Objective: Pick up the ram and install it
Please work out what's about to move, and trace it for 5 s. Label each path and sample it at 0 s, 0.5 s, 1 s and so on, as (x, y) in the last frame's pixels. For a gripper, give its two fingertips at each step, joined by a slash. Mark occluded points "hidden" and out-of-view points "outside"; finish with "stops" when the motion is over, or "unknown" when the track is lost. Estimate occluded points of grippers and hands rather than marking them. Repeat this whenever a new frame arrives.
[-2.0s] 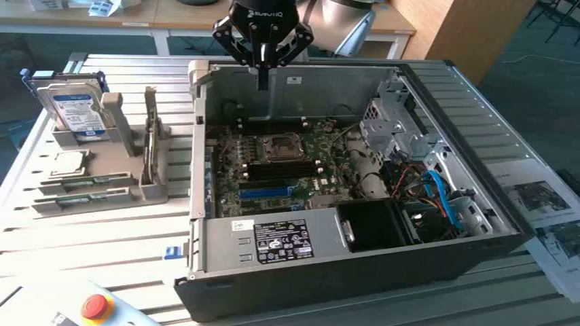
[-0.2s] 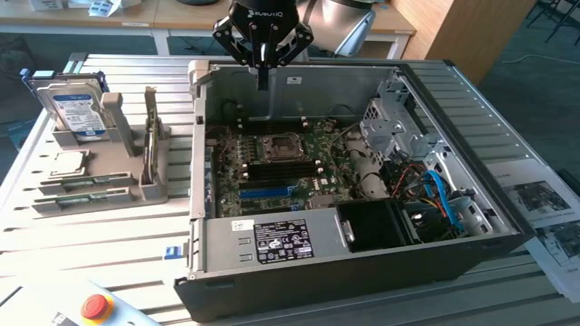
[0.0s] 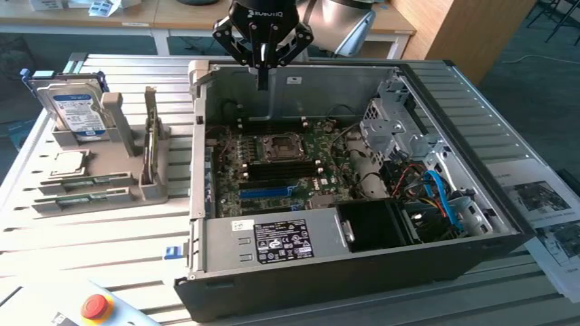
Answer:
gripper: (262, 86)/(262, 86) (260, 86)/(260, 86) (253, 87)/(253, 87) (245, 87)/(245, 87) (236, 87)/(235, 87) (226, 87)/(226, 87) (215, 87)/(215, 87) (205, 87)/(205, 87) (194, 88)/(194, 88) (182, 88)/(182, 88) (169, 88)/(169, 88)

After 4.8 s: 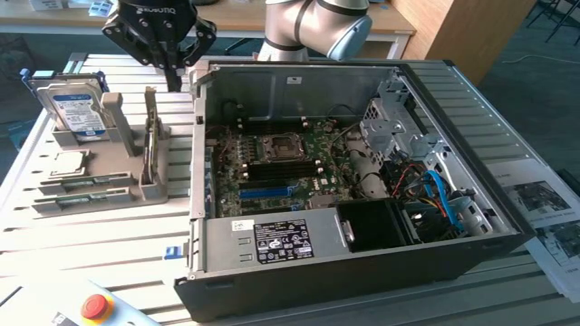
gripper: (175, 88)/(175, 88) (162, 88)/(162, 88) (149, 88)/(149, 88) (137, 88)/(137, 88) (125, 88)/(125, 88) (113, 89)/(112, 89) (101, 89)/(101, 89) (89, 89)/(89, 89) (77, 89)/(77, 89) (65, 89)/(65, 89) (53, 89)/(53, 89)

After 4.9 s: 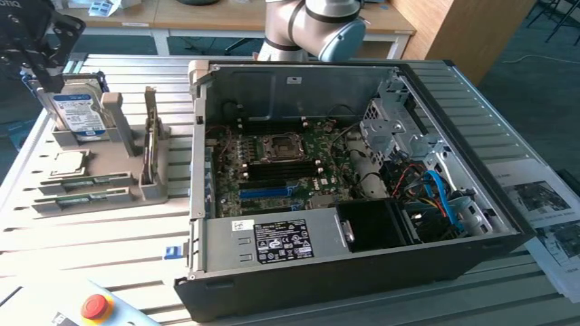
gripper: (55, 89)/(55, 89) (44, 89)/(44, 89) (38, 89)/(38, 89) (38, 89)/(38, 89) (40, 86)/(40, 86) stops

